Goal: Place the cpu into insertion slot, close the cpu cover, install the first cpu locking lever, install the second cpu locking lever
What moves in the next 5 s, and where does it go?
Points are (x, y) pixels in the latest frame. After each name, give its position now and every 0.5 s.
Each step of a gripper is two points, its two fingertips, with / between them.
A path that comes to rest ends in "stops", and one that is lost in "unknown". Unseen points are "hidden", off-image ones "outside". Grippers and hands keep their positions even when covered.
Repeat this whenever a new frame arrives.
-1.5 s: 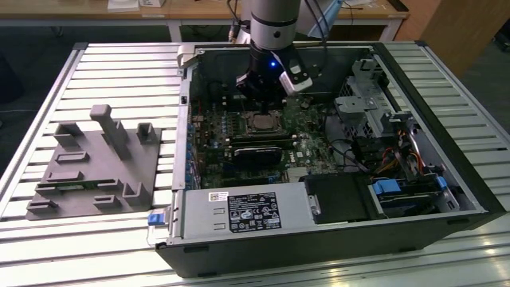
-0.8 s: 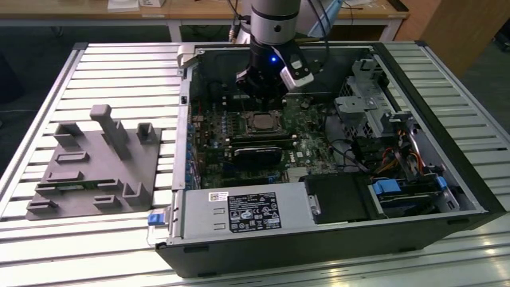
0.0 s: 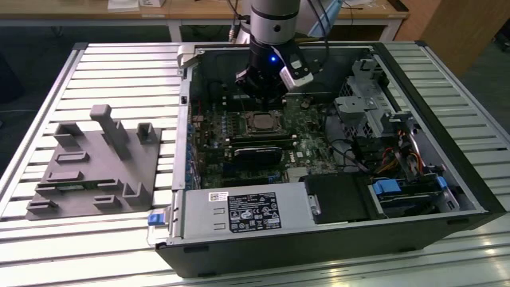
gripper: (264, 113)/(264, 113) (262, 113)/(261, 113) (258, 113)/(258, 113) (255, 114)/(254, 114) (251, 114)/(250, 114) (247, 114)/(246, 114) (243, 114)/(242, 114) (239, 114)/(238, 115) (237, 113)/(236, 113) (236, 108)/(235, 108) (235, 103)/(234, 103)

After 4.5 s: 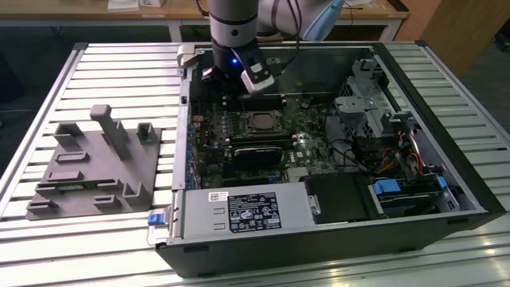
metal cpu locking lever: (239, 104) (240, 103) (241, 103) (243, 102) (246, 102) (251, 102) (256, 105) stops
gripper: (236, 108)/(235, 108) (235, 103)/(234, 103) (235, 103)/(234, 103) (237, 102)/(236, 102) (241, 102)/(241, 102) (247, 102)/(246, 102) (251, 101)/(250, 101) (251, 101)/(250, 101) (254, 102)/(254, 102) (258, 103)/(257, 103) (259, 104)/(258, 104)

